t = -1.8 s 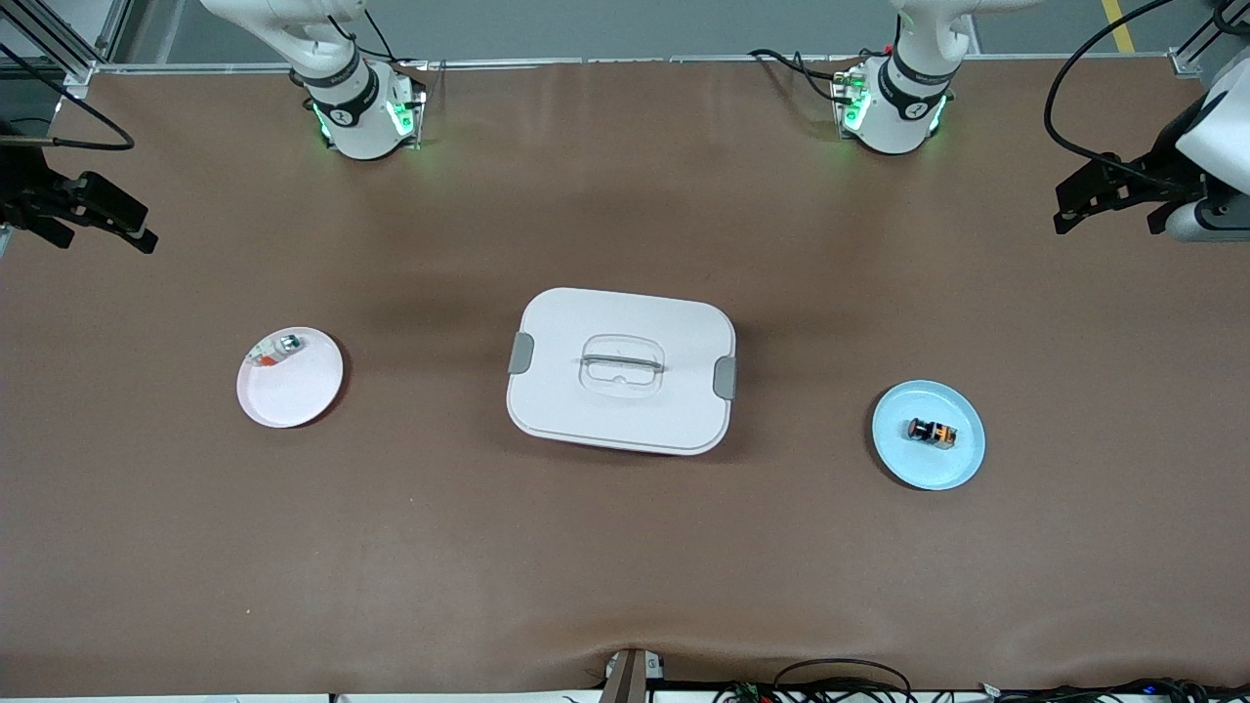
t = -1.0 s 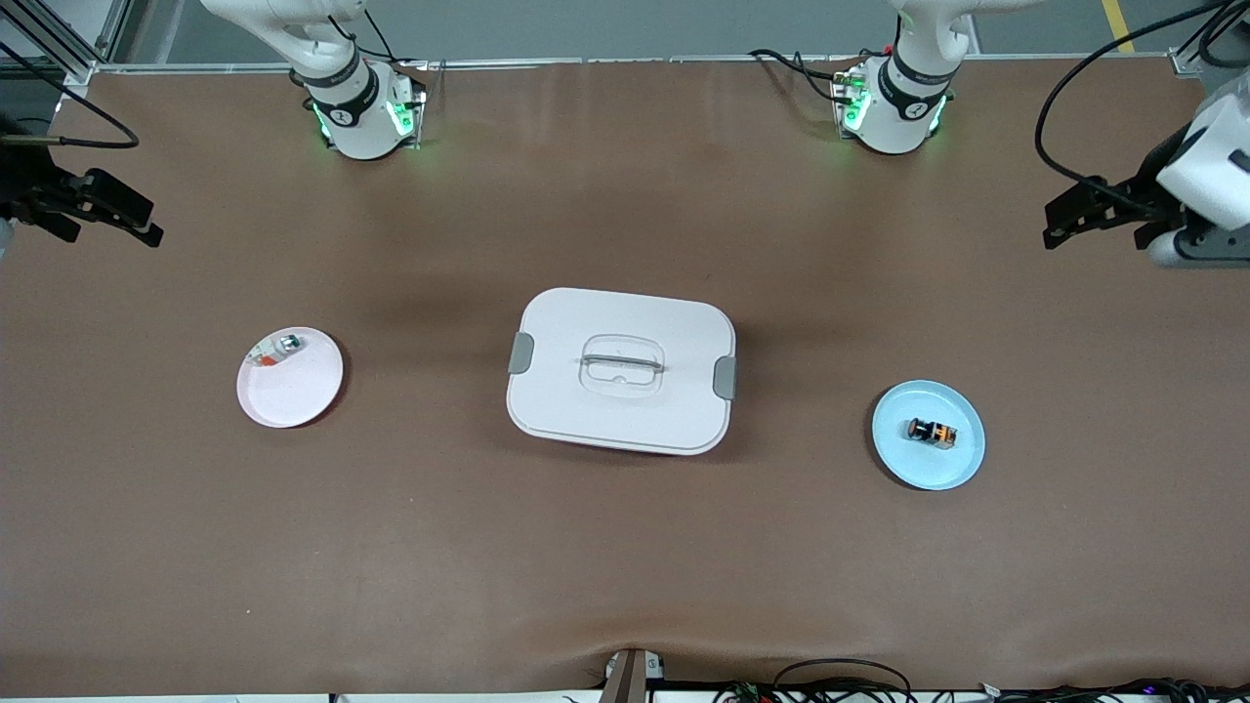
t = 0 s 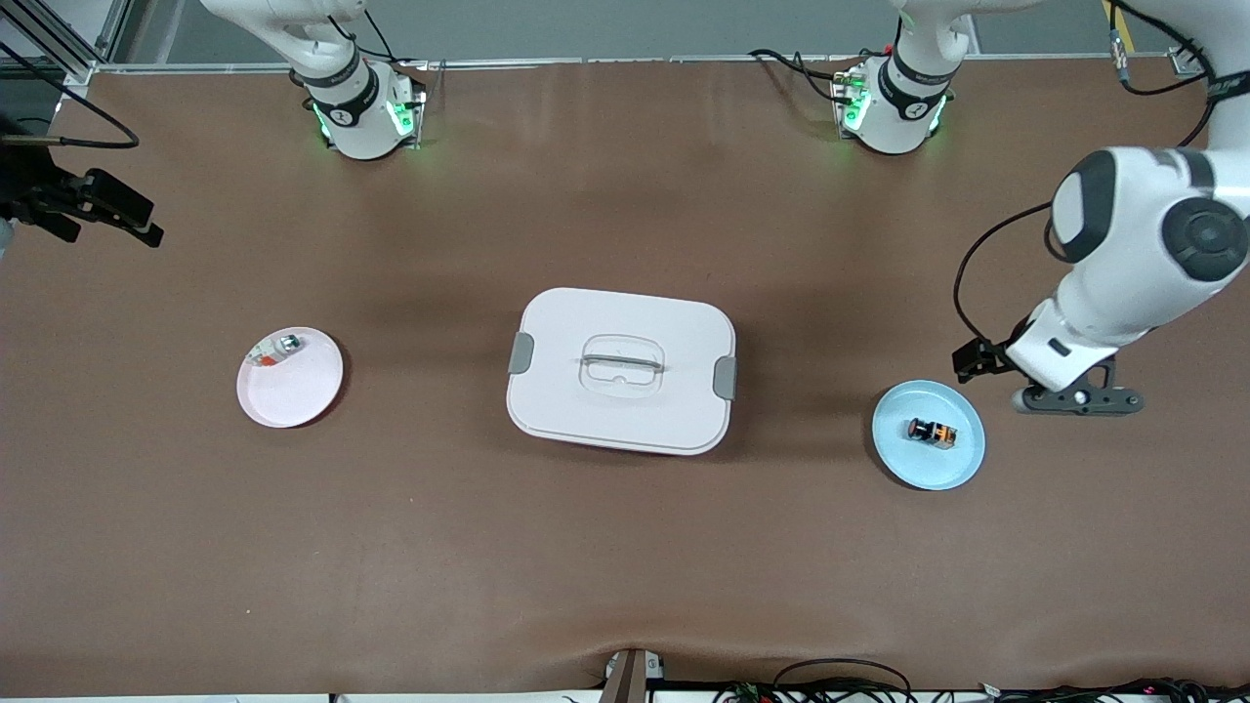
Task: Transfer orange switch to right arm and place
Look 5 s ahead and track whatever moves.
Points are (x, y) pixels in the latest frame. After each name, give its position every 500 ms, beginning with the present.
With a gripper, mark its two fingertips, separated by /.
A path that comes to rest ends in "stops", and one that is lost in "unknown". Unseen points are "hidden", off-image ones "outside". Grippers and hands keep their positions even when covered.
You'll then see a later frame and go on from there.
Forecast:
orange and black switch: (932, 434) (932, 434) (932, 434) (932, 434) (932, 434) (932, 434) (932, 433) (933, 432) (937, 417) (941, 400) (865, 377)
robot's left gripper: (963, 378)/(1029, 380) (925, 407)/(985, 414) (915, 414)/(970, 423) (925, 419)/(980, 429) (918, 423)/(972, 435) (914, 427)/(964, 441) (912, 428)/(954, 440) (916, 434)/(955, 446) (928, 422)/(972, 434) (915, 406)/(961, 412) (842, 389)/(882, 381)
robot's right gripper: (80, 236)/(157, 240) (82, 234)/(159, 239) (83, 234)/(159, 239) (84, 234)/(160, 238) (85, 234)/(162, 238) (85, 234)/(162, 238) (85, 234)/(162, 238) (85, 234)/(162, 238) (85, 234)/(161, 238) (72, 235)/(147, 240) (55, 228)/(132, 236)

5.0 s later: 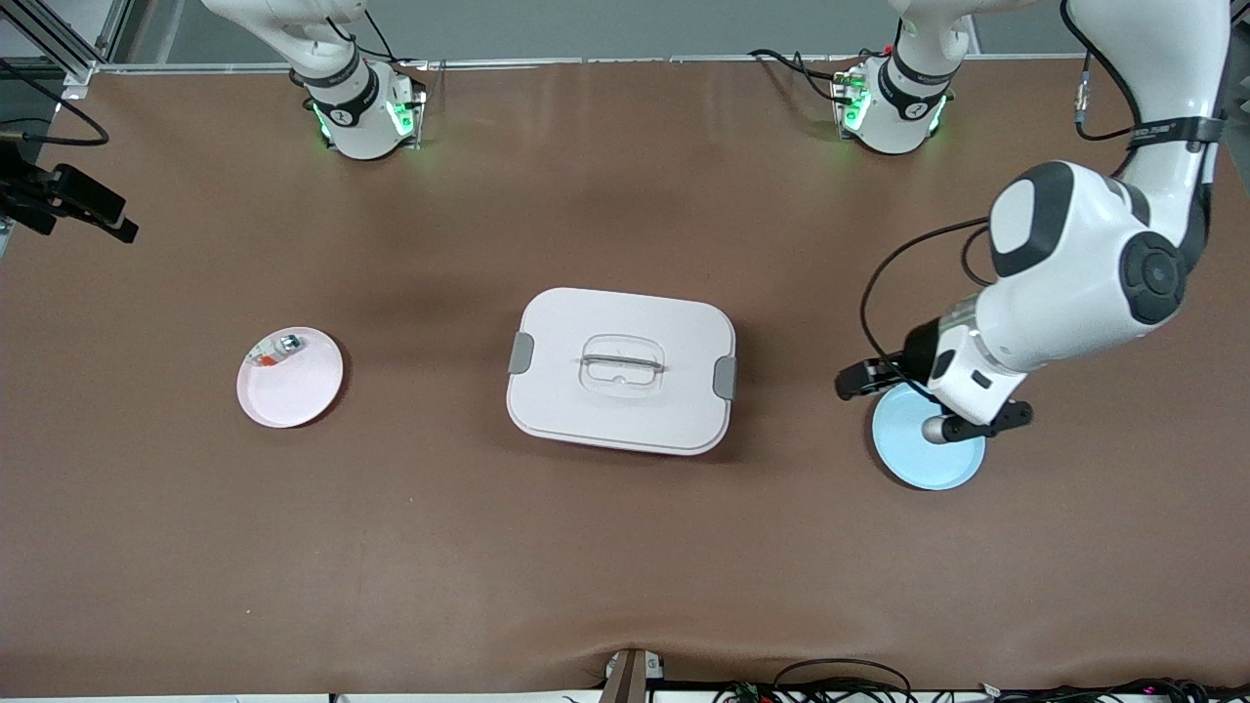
orange and black switch: (865, 377) (764, 344) (666, 303) (589, 270) (531, 250) (506, 250) (498, 252) stops
robot's left gripper: (842, 389)/(882, 381) (744, 356)/(777, 330) (650, 318)/(678, 282) (564, 290)/(583, 245) (524, 279)/(536, 231) (501, 279)/(512, 231) (492, 276)/(503, 228) stops
robot's right gripper: (55, 228)/(132, 236) (95, 249)/(168, 253) (130, 255)/(201, 254) (247, 268)/(294, 256) (329, 261)/(366, 246) (392, 252)/(424, 237) (444, 243)/(478, 231) (483, 241)/(520, 231) (481, 243)/(520, 232) (492, 244)/(520, 236) (501, 243)/(519, 238)

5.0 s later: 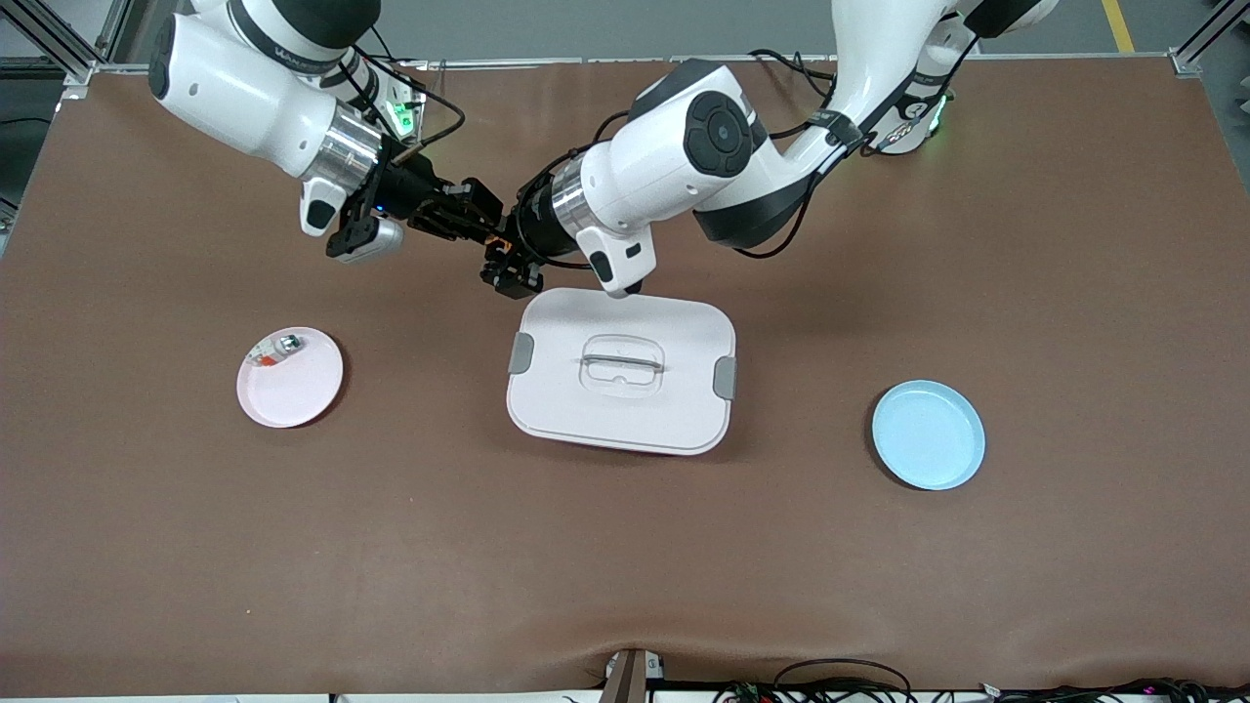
orange and black switch: (494, 256) (493, 260) (482, 265) (413, 276) (344, 287) (283, 300) (268, 320) (257, 340) (267, 358) (278, 374) (292, 381)
robot's left gripper: (489, 279)/(500, 231) (489, 279)/(499, 231) (514, 305)/(525, 238) (623, 327)/(643, 262) (769, 353)/(806, 297) (901, 369)/(955, 322) (981, 370)/(1050, 338) (1019, 340)/(1100, 322) (1045, 317)/(1132, 304) (1066, 269)/(1153, 262) (1056, 249)/(1145, 244)
robot's right gripper: (501, 243)/(519, 238) (501, 244)/(519, 238) (488, 251)/(509, 243) (437, 273)/(459, 257) (322, 301)/(340, 279) (252, 311)/(264, 286) (229, 324)/(239, 300) (233, 355)/(242, 332) (244, 374)/(253, 352) (260, 389)/(268, 368) (275, 394)/(281, 374)

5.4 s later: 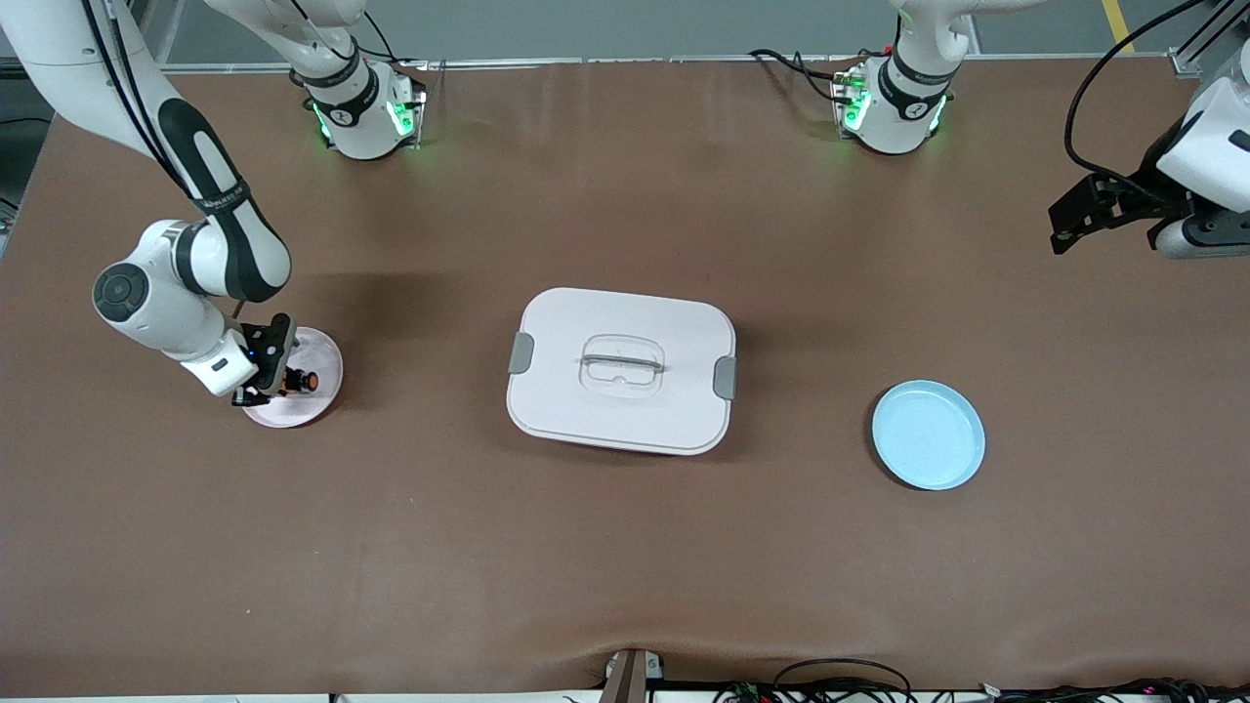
robot's left gripper: (1057, 247)/(1146, 243) (1049, 232)/(1136, 232) (1048, 228)/(1135, 229) (1047, 228)/(1134, 228) (1047, 228)/(1134, 228) (1047, 228)/(1134, 229) (1046, 230)/(1133, 231) (1042, 230)/(1130, 231) stops
robot's right gripper: (278, 394)/(283, 374) (277, 394)/(282, 374) (270, 407)/(282, 363) (248, 405)/(259, 354) (206, 379)/(221, 325) (172, 335)/(200, 281) (151, 297)/(196, 252) (161, 283)/(224, 257) (154, 274)/(225, 260) (84, 270)/(164, 263) (51, 252)/(135, 255)

